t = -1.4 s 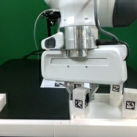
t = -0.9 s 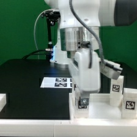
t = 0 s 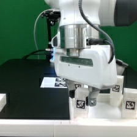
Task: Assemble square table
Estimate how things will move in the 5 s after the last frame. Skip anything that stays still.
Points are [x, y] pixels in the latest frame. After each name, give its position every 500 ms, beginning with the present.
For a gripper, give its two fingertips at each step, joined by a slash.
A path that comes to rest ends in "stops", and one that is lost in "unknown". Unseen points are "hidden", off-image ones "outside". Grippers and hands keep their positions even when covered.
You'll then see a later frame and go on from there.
white table leg with tags: [82, 103] [82, 103] [81, 103] [82, 103] [83, 103] [83, 103] [83, 103] [82, 103] [81, 103] [80, 102] [78, 102]
white table leg with tags: [130, 103] [130, 103] [130, 103] [130, 103] [130, 103] [130, 103] [130, 103] [130, 103] [129, 103] [128, 103] [127, 103]
gripper: [77, 98]/[88, 105] [77, 97]/[88, 105] [75, 99]/[85, 103] [76, 99]/[82, 104] [84, 99]/[77, 105] [79, 97]/[85, 106] [75, 98]/[88, 106] [69, 98]/[95, 102] [65, 100]/[93, 101] [73, 101]/[85, 102] [72, 100]/[82, 103]

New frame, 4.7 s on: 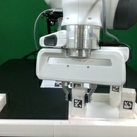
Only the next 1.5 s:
white table leg with tags: [79, 102] [77, 101] [74, 100] [74, 100]
white table leg with tags: [128, 103] [125, 103] [122, 103] [122, 103]
white square tabletop: [103, 108] [101, 107] [98, 107] [98, 107]
gripper: [72, 101]/[84, 102] [69, 98]/[77, 102] [66, 97]/[75, 102] [69, 83]/[86, 90]

